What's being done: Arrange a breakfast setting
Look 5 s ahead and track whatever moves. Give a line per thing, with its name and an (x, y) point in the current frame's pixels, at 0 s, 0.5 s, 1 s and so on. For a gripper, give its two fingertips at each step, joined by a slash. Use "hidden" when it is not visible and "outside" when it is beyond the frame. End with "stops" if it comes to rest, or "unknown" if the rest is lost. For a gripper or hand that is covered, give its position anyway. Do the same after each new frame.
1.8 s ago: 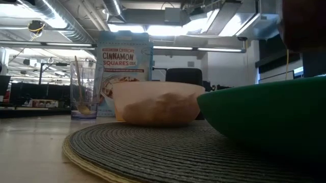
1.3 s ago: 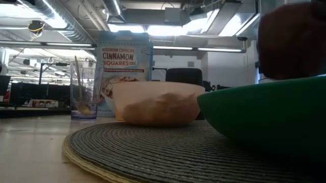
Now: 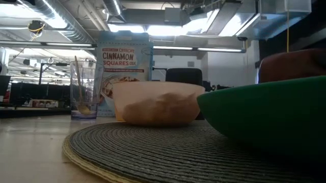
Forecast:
robot's left gripper: outside outside outside outside outside (99, 38)/(99, 38) (82, 51)/(84, 45) (78, 63)/(81, 59) (80, 64)/(84, 60) (82, 65)/(85, 62) (84, 64)/(86, 61)
robot's right gripper: (317, 56)/(312, 76) (321, 49)/(311, 81) outside/(295, 21) outside outside outside outside outside outside outside outside

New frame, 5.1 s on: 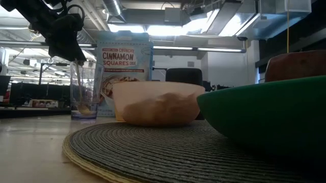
gold spoon: (81, 91) (80, 91) (79, 91) (78, 91) (78, 91) (80, 91) (81, 91) (82, 91) (83, 90) (84, 89) (87, 77)
robot's left gripper: (84, 64)/(86, 61) (84, 63)/(85, 61) (86, 60)/(86, 60) (90, 52)/(90, 52) (71, 64)/(73, 60) (77, 63)/(79, 59) (82, 63)/(84, 60) (82, 63)/(84, 60) (83, 62)/(83, 61) (84, 61)/(84, 60) (89, 48)/(89, 48)
robot's right gripper: outside outside outside outside outside outside outside outside outside outside (211, 2)/outside

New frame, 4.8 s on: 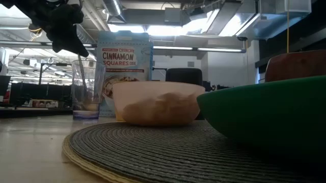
gold spoon: (85, 88) (90, 61) (103, 41) (125, 35) (142, 29) (181, 43) (196, 38) (191, 19) (172, 12) (144, 7) (138, 2)
robot's left gripper: (88, 55)/(88, 55) (90, 32)/(90, 32) (110, 8)/(110, 8) (126, 6)/(126, 6) outside (189, 16)/(189, 16) (196, 5)/(196, 5) outside outside outside outside
robot's right gripper: outside (211, 2)/outside (214, 1)/outside outside outside outside outside (227, 13)/outside (208, 10)/outside outside (154, 10)/outside

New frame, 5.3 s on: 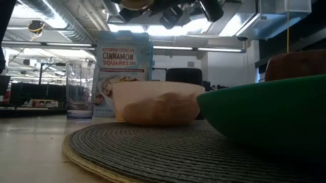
reddish-brown food piece: (303, 78) (303, 78) (303, 78) (303, 78) (303, 78) (303, 78) (303, 77) (308, 75) (313, 73) stops
gold spoon: (139, 1) (139, 1) (134, 0) (146, 5) (174, 24) (192, 49) (206, 69) hidden hidden hidden (212, 121)
green bowl: (280, 117) (280, 117) (280, 117) (280, 117) (280, 117) (280, 117) (281, 117) (284, 116) (287, 115) stops
robot's left gripper: outside outside outside (180, 12)/outside outside outside outside outside outside outside outside
robot's right gripper: (152, 8)/outside outside (148, 1)/(148, 1) (152, 0)/(152, 0) (194, 36)/(194, 36) (212, 50)/(212, 50) (223, 86)/(223, 86) (228, 67)/(228, 67) (218, 102)/(218, 102) (205, 107)/(205, 107) (199, 118)/(199, 118)

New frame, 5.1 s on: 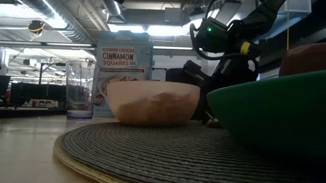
reddish-brown food piece: (312, 73) (313, 73) (314, 73) (314, 73) (316, 72) (321, 69) (322, 68) (323, 71) (325, 78) (320, 79) (312, 78)
green bowl: (287, 115) (288, 115) (289, 115) (289, 115) (290, 114) (293, 112) (294, 111) (297, 112) (305, 114) (301, 116) (291, 117)
pink bowl of cereal: (153, 103) (158, 103) (161, 103) stops
round woven placemat: (187, 151) (193, 151) (197, 151) stops
robot's left gripper: outside outside outside outside outside outside (135, 6)/outside stops
robot's right gripper: (200, 118)/(198, 117) (202, 117)/(198, 115) (220, 89)/(216, 87) (256, 82)/(250, 84) (270, 96)/(263, 99) (265, 81)/(259, 85) (273, 80)/(267, 84) (274, 89)/(267, 92) (277, 104)/(275, 105) (267, 107)/(267, 107) (252, 108)/(252, 108)

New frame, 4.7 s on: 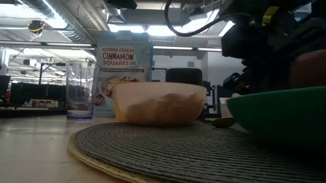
reddish-brown food piece: (317, 78) (309, 78) (302, 77) (297, 77) stops
green bowl: (296, 117) (288, 117) (281, 117) (276, 116) stops
robot's left gripper: (136, 7)/outside (136, 7)/outside (135, 7)/outside (135, 7)/outside (135, 7)/outside outside outside (74, 4)/outside (76, 32)/(62, 20) (76, 42)/(62, 29) (73, 41)/(59, 29)
robot's right gripper: (259, 107)/(259, 107) (246, 106)/(246, 106) (247, 107)/(247, 107) (251, 103)/(247, 105) (226, 71)/(223, 73) outside outside (269, 9)/(269, 9) (266, 24)/(266, 24) (263, 44)/(263, 44) (265, 43)/(265, 43)

